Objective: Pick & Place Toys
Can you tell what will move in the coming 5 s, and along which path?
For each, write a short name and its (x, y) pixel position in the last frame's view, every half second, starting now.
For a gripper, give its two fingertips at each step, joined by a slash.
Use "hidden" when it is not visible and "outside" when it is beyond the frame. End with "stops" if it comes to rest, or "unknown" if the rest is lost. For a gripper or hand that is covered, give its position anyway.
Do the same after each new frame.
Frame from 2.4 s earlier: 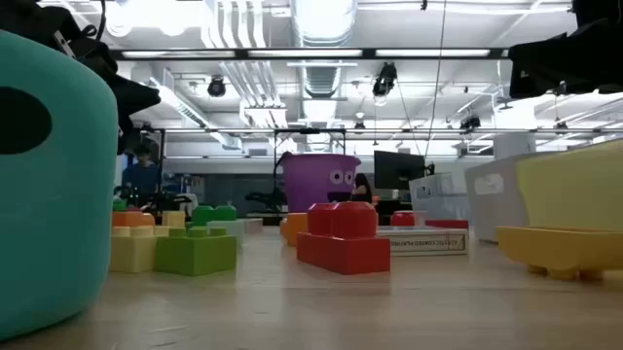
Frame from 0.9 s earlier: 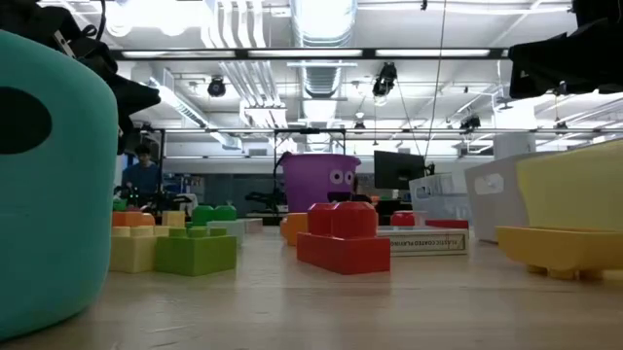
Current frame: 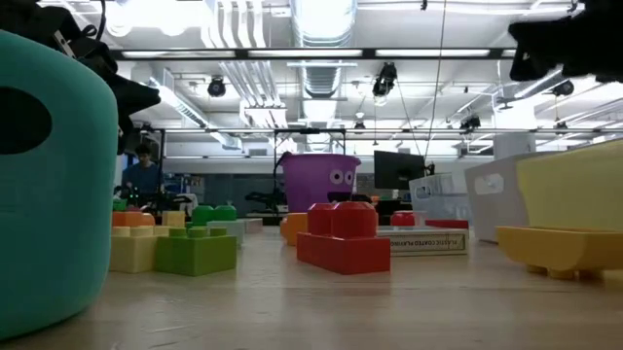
robot's left gripper: (160, 101)/(159, 99) (162, 91)/(161, 88) (171, 86)/(171, 83) (167, 57)/(166, 54) (171, 62)/(172, 59) (144, 118)/(155, 103) (116, 180)/(143, 172) (118, 193)/(140, 184) (117, 207)/(138, 203) (117, 218)/(129, 219) (114, 232)/(124, 236)
robot's right gripper: (507, 23)/(507, 23) outside (466, 2)/(466, 2) (434, 18)/(435, 19) (421, 10)/(421, 11) (419, 15)/(425, 30) (414, 10)/(426, 39) (413, 8)/(426, 40) stops

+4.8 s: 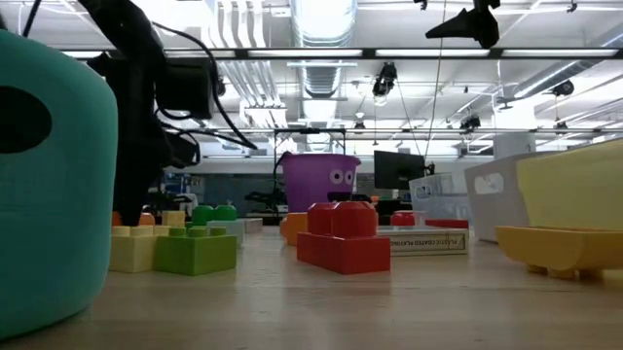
orange toy block: (130, 223) (132, 223) (135, 223) (156, 186) hidden hidden hidden hidden hidden hidden hidden
robot's left gripper: (116, 227)/(127, 231) (121, 234)/(131, 236) (121, 234)/(131, 235) (131, 222)/(140, 211) (249, 20)/outside outside outside outside outside outside outside
robot's right gripper: (412, 5)/(424, 37) (412, 5)/(424, 36) (412, 4)/(424, 36) (413, 3)/(422, 34) outside outside outside outside outside outside outside

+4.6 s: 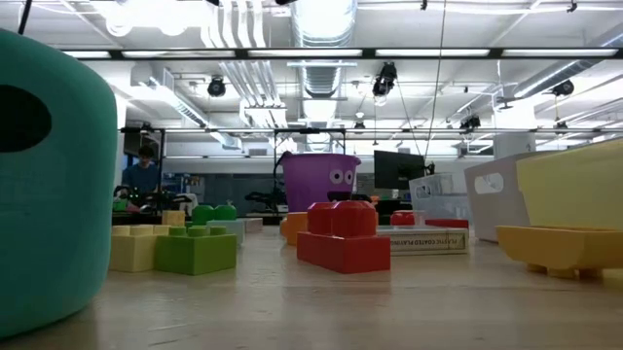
robot's left gripper: outside outside outside outside (202, 37)/outside (168, 53)/(188, 2) (155, 60)/(176, 13) stops
robot's right gripper: outside outside outside outside (409, 57)/(414, 65) (471, 144)/(480, 148) (493, 187)/(500, 187) (502, 208)/(503, 207) (503, 210)/(501, 210) stops

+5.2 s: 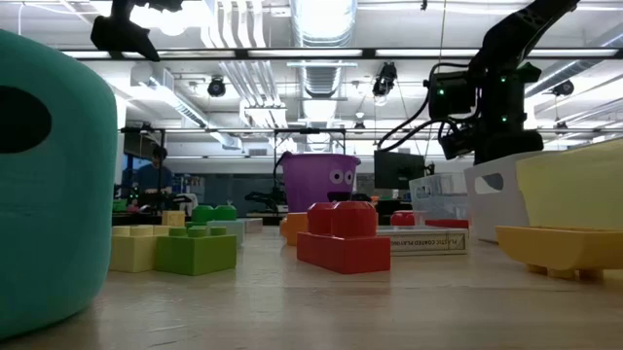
robot's left gripper: (157, 61)/(178, 15) (158, 61)/(178, 15) (158, 61)/(178, 15) (158, 60)/(177, 14) (146, 62)/(160, 11) (63, 61)/(68, 5) outside outside outside outside outside
robot's right gripper: (501, 214)/(499, 214) (502, 213)/(498, 214) (499, 210)/(496, 211) (476, 164)/(474, 168) (430, 108)/(439, 119) (393, 81)/(402, 97) (391, 88)/(399, 103) (392, 87)/(399, 101) (393, 82)/(397, 97) (394, 73)/(397, 90) (396, 63)/(398, 82)

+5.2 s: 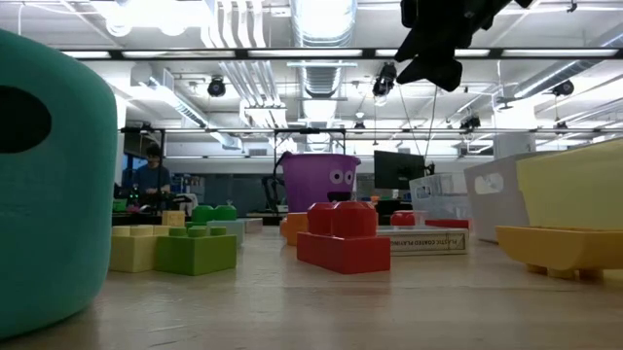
blue toy block: hidden hidden hidden hidden hidden (53, 14) (174, 6) (247, 1) hidden hidden hidden
robot's left gripper: outside outside outside outside outside (34, 17)/outside (221, 24)/outside outside outside outside outside
robot's right gripper: (396, 62)/(398, 82) (393, 59)/(395, 78) (393, 59)/(395, 78) (393, 59)/(395, 78) (386, 37)/(386, 60) outside outside outside outside/(325, 1) outside outside

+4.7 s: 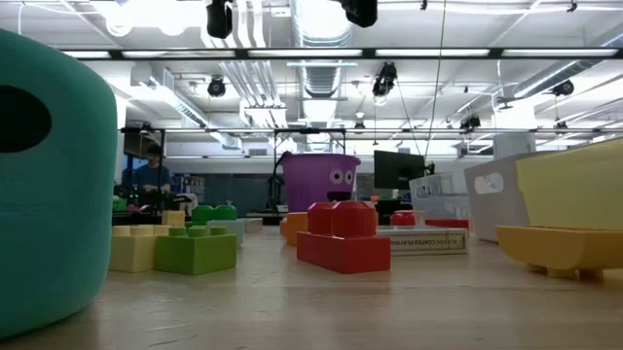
blue toy block: hidden hidden hidden hidden hidden hidden hidden hidden (366, 5) (402, 80) (437, 155)
robot's left gripper: outside outside outside outside outside outside outside outside (235, 27)/outside (211, 40)/outside (173, 77)/(201, 22)
robot's right gripper: outside outside outside outside outside outside outside outside (357, 8)/(362, 22) (437, 112)/(447, 117) (449, 175)/(460, 178)

